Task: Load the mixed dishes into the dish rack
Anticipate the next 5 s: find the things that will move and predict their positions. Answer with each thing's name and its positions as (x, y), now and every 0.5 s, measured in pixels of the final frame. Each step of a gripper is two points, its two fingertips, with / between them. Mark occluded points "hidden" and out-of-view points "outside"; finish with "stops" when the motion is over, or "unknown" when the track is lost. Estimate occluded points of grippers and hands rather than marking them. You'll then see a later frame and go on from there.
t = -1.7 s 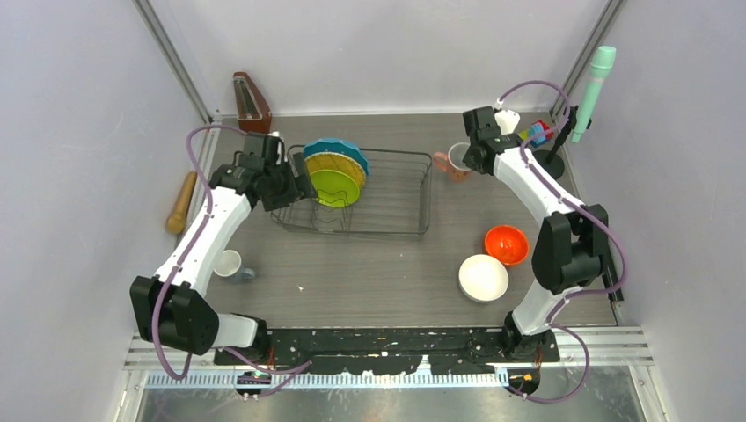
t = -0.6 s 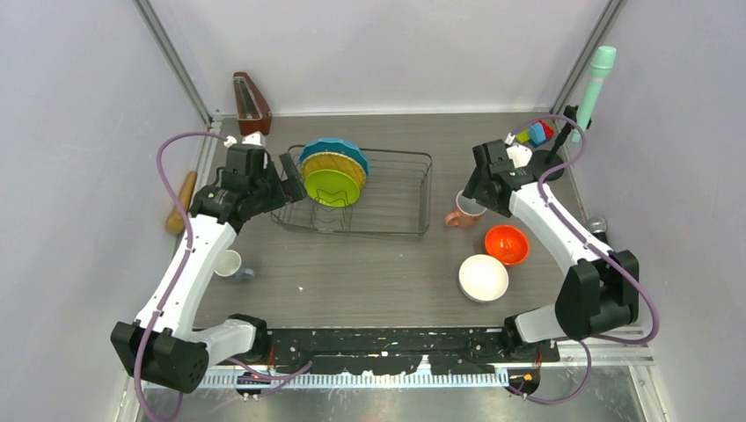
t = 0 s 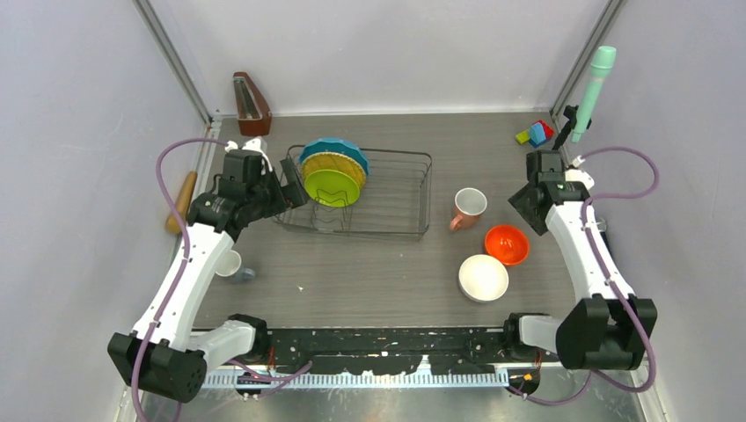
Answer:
orange bowl: (507, 245) (507, 245) (507, 234) (504, 188) (433, 134) (402, 99) (394, 101) (383, 103) (380, 104) (381, 105) (379, 114)
robot's left gripper: (276, 206)/(307, 195) (276, 211)/(308, 200) (275, 211)/(307, 201) (291, 204)/(320, 197) (335, 190)/(355, 180) (361, 159)/(370, 146) (364, 124)/(346, 97) (378, 111)/(352, 83) (376, 110)/(357, 88) (377, 112)/(361, 92) (368, 115)/(356, 96)
robot's right gripper: (519, 208)/(535, 226) (504, 218)/(513, 236) (511, 228)/(511, 228) (532, 186)/(532, 186) (443, 124)/(443, 124) (423, 92)/(422, 93) (414, 99)/(414, 99) (400, 101)/(400, 101) (400, 99)/(400, 99) (400, 103)/(400, 103) (408, 109)/(398, 125)

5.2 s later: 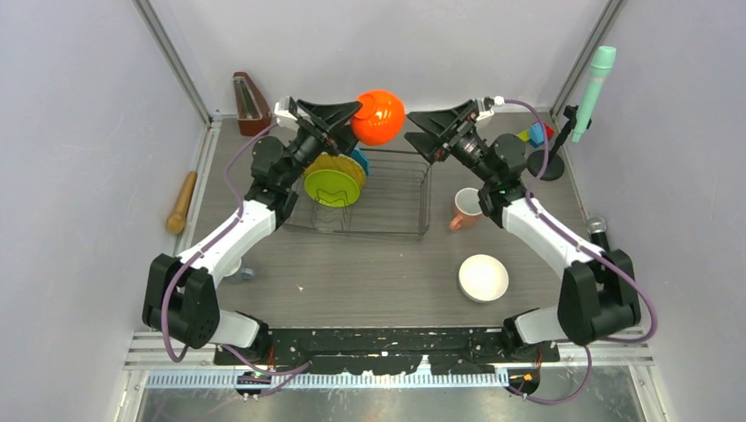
orange bowl: (378, 118) (382, 147) (383, 155) (384, 162) (383, 164) (392, 170) (389, 181) (386, 188) stops
robot's left gripper: (368, 121)/(360, 104) (371, 147)/(375, 132) (374, 160)/(381, 146) (373, 162)/(381, 147) (365, 168)/(378, 151) (333, 185)/(357, 169) (268, 184)/(296, 166) (260, 202)/(288, 185) (259, 206)/(287, 191) (259, 206)/(287, 191) (298, 210)/(326, 205)
robot's right gripper: (409, 115)/(406, 133) (403, 139)/(414, 160) (391, 145)/(404, 166) (391, 153)/(404, 169) (389, 154)/(402, 170) (396, 158)/(411, 173) (389, 173)/(406, 186) (387, 181)/(405, 192) (383, 176)/(404, 189) (386, 180)/(412, 191) (392, 179)/(417, 183)

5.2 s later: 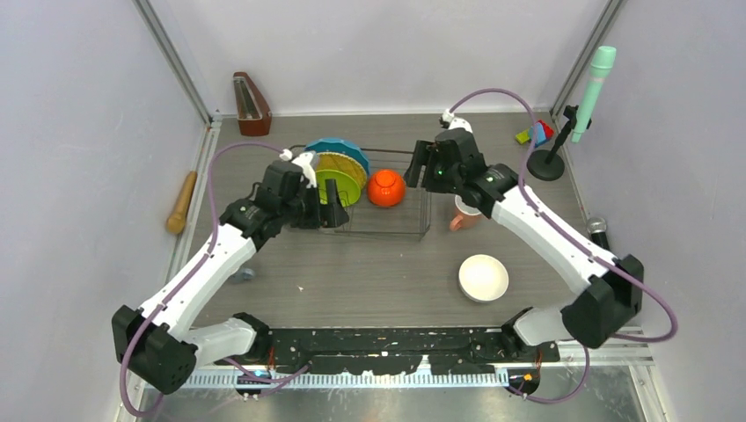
white bowl: (483, 279) (483, 279) (483, 279) (484, 279) (485, 249) (449, 206) (401, 162) (392, 125) (376, 112) (358, 110) (353, 107)
robot's left gripper: (321, 218)/(347, 217) (343, 240)/(366, 241) (343, 236)/(366, 235) (334, 231)/(359, 231) (333, 224)/(360, 225) (351, 204)/(377, 213) (353, 177)/(382, 192) (349, 161)/(351, 142) (354, 130)/(333, 105) (357, 114)/(332, 89) (352, 104)/(322, 85)
robot's right gripper: (407, 176)/(433, 180) (458, 233)/(489, 243) (458, 255)/(483, 271) (460, 261)/(472, 269) (469, 244)/(469, 245) (456, 183)/(456, 184) (407, 145)/(407, 145) (417, 95)/(417, 95) (394, 102)/(394, 102) (371, 101)/(370, 101) (372, 97)/(372, 97)

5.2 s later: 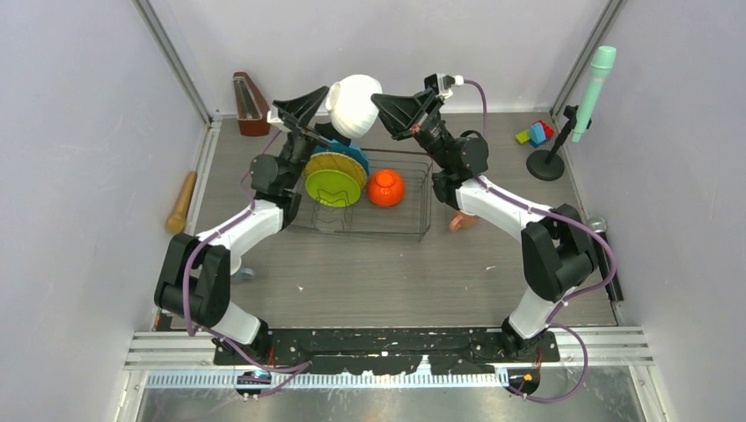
white bowl: (353, 106) (353, 110) (361, 128) (374, 160) (377, 183) (378, 188) (379, 188) (375, 186) (380, 194) (386, 204) (388, 210)
robot's left gripper: (357, 107)/(327, 87) (356, 111)/(332, 95) (362, 127)/(341, 109) (369, 160)/(361, 141) (369, 187)/(376, 173) (369, 186)/(377, 171) (371, 185)/(379, 170) (365, 184)/(374, 168) (351, 189)/(365, 171) (326, 186)/(348, 170) (289, 183)/(320, 172)
robot's right gripper: (372, 97)/(371, 97) (372, 99)/(371, 100) (401, 110)/(387, 125) (409, 128)/(408, 151) (400, 156)/(412, 181) (390, 176)/(407, 199) (382, 181)/(398, 201) (379, 178)/(393, 196) (381, 183)/(397, 198) (387, 194)/(406, 207) (382, 206)/(406, 212)

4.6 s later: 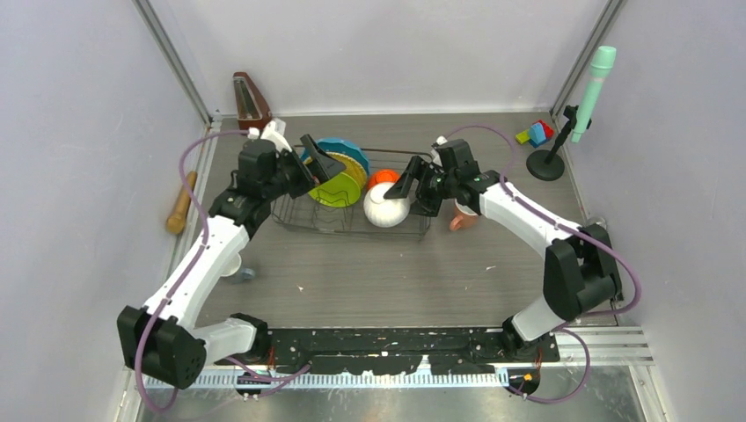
white bowl: (387, 205) (388, 211) (393, 217) (400, 219) stops
light blue mug: (233, 267) (233, 267) (233, 267) (233, 267) (233, 267) (233, 267) (235, 267) (250, 253) (283, 213) (314, 182) (339, 168)
robot's left gripper: (319, 179)/(343, 165) (286, 186)/(318, 175) (283, 189)/(315, 179) (271, 191)/(305, 180) (244, 209)/(281, 196) (233, 247)/(266, 230) (232, 266)/(250, 246) (241, 259)/(242, 257) (264, 206)/(265, 205) (321, 182)/(322, 181) (335, 166)/(336, 166)
robot's right gripper: (386, 197)/(406, 210) (383, 207)/(407, 212) (386, 211)/(416, 212) (387, 210)/(411, 206) (392, 213)/(411, 208) (387, 204)/(412, 198) (408, 205)/(431, 200) (411, 205)/(432, 201) (384, 214)/(404, 211) (366, 206)/(386, 209) (375, 176)/(392, 184)

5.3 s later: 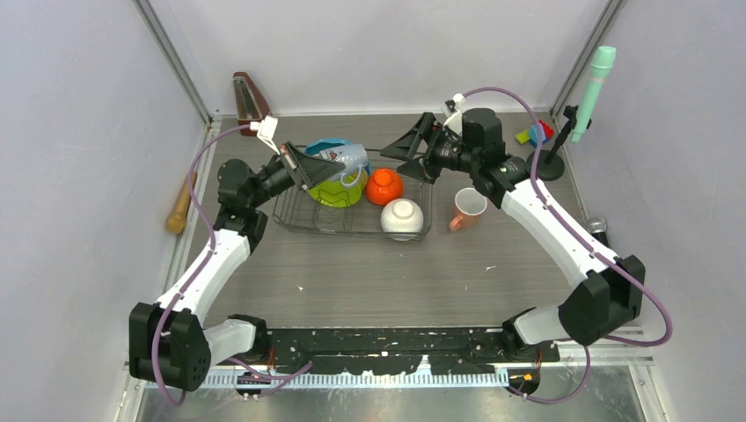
light blue mug: (349, 161) (353, 163) (357, 160) (358, 161) (357, 164) (366, 162) (334, 184) (310, 200) (305, 206) (299, 212) (298, 215)
robot's left gripper: (343, 163)/(343, 163) (349, 168)/(349, 169) (353, 158)/(353, 158) (354, 167)/(354, 168) (354, 168)/(354, 169) (319, 166)/(340, 177) (247, 196)/(283, 186) (233, 228)/(262, 206) (242, 240)/(262, 214) (251, 242)/(267, 218) (253, 241)/(267, 219)
robot's right gripper: (381, 153)/(397, 169) (364, 145)/(374, 167) (359, 151)/(364, 163) (359, 152)/(364, 165) (358, 154)/(363, 167) (365, 151)/(377, 161) (332, 180)/(350, 174) (302, 201)/(315, 185) (302, 209)/(310, 189) (301, 218)/(308, 197) (302, 222)/(308, 201)

